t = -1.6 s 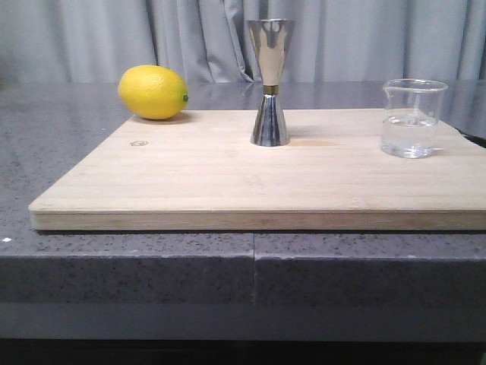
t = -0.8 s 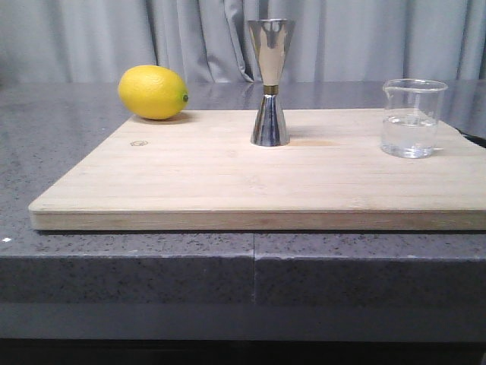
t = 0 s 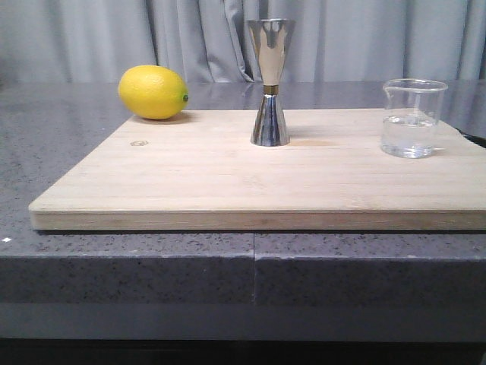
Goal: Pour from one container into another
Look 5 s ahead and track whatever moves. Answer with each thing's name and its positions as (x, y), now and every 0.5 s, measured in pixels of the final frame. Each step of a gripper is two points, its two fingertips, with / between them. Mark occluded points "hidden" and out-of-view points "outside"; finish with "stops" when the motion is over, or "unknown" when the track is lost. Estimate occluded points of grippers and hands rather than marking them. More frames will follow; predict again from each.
robot's left gripper: outside outside outside outside outside (101, 5)/(159, 3) (169, 49)/(222, 64) (220, 48)/(275, 59) (249, 79)/(301, 85) (277, 82)/(326, 88) (280, 89)/(326, 94)
robot's right gripper: outside outside outside outside outside outside outside outside (482, 77)/outside (462, 106)/outside (457, 92)/outside

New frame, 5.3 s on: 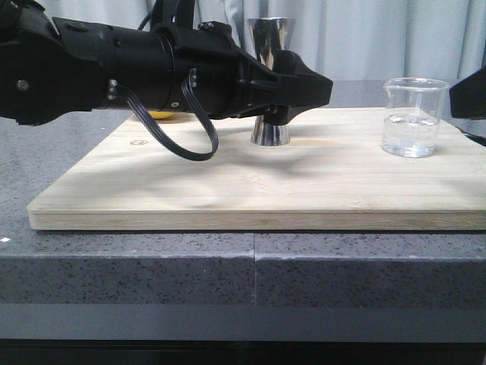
steel double-cone jigger: (270, 82) (270, 82) (280, 82) (283, 76) (286, 67) (289, 67) (289, 68) (289, 68) (292, 70) (301, 71) (314, 71)
small clear glass beaker: (412, 118) (412, 118) (412, 118) (412, 118) (412, 118) (412, 118) (412, 118) (411, 117) (409, 101) (402, 22) (390, 2)
robot's left gripper: (281, 87)/(327, 92) (287, 87)/(319, 91) (297, 88)/(309, 90) (299, 86)/(309, 87) (304, 73)/(315, 74) (308, 76)/(318, 76) (308, 76)/(319, 76) (308, 76)/(318, 77) (312, 81)/(323, 82) (321, 83)/(331, 84) (334, 81)/(344, 81)
robot's right gripper: (457, 90)/outside (452, 99)/outside (425, 109)/(473, 107) (414, 110)/(461, 107) (408, 109)/(454, 105) (392, 117)/(436, 112) (379, 125)/(421, 120) (381, 111)/(418, 106) (382, 104)/(419, 100) (375, 7)/outside outside

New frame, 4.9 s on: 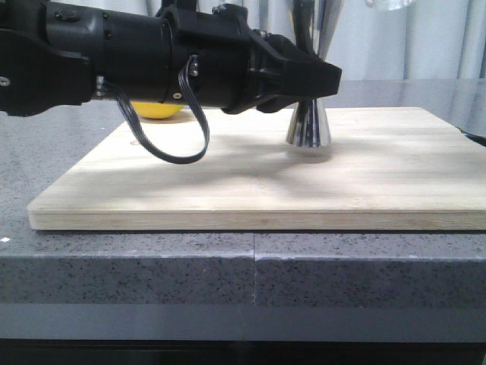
steel double-cone jigger: (314, 70) (317, 73) (320, 76) (323, 79) (325, 79) (325, 80) stops
robot's left gripper: (332, 81)/(342, 81) (340, 85)/(350, 86) (342, 88)/(352, 89) (344, 91)/(354, 93) (345, 90)/(355, 92) (346, 90)/(356, 92) (346, 91)/(356, 92) (346, 90)/(356, 92) (347, 92)/(357, 94) stops

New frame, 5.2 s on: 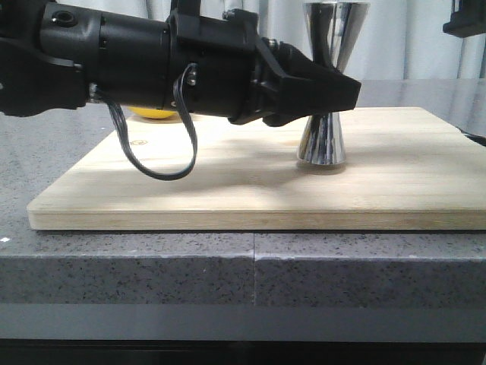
robot's right gripper: outside outside outside outside outside outside outside outside outside outside (392, 9)/outside

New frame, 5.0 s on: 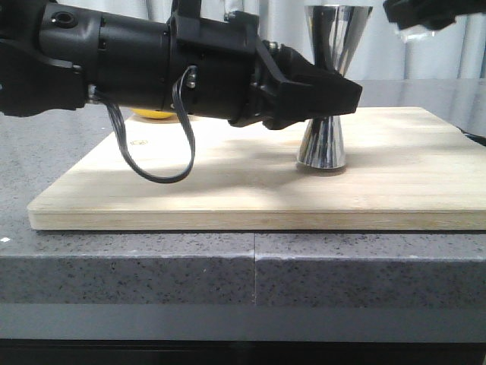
steel double-cone jigger: (330, 86) (330, 86) (330, 85) (330, 85) (330, 85) (330, 85) (330, 85) (318, 83) (266, 73) (246, 63) (241, 61)
small clear glass beaker: (413, 11) (399, 53) (402, 78) (399, 94) stops
robot's left gripper: (352, 96)/(361, 99) (352, 96)/(362, 98) (352, 96)/(362, 98) (352, 96)/(362, 98) (352, 96)/(362, 98) (352, 96)/(362, 98) (352, 96)/(362, 98) (339, 93)/(348, 95) (283, 83)/(291, 84) (262, 76)/(269, 77) (258, 75)/(264, 76)
robot's right gripper: (392, 9)/outside (376, 53)/(407, 44) (379, 77)/(410, 71) (374, 94)/(404, 88) (371, 93)/(402, 87) (368, 93)/(405, 86) (368, 68)/(415, 59) outside outside outside outside

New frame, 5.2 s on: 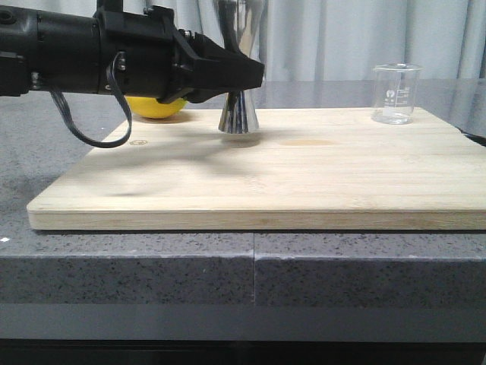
steel double-cone jigger: (239, 61) (243, 67) (247, 79) (247, 84) stops
robot's left gripper: (258, 75)/(264, 76) (264, 76)/(270, 77) (266, 86)/(272, 88) (267, 94)/(273, 96) (267, 94)/(273, 96) (264, 93)/(276, 97) (263, 93)/(280, 98) (239, 86)/(258, 91) (217, 56)/(227, 52) outside outside

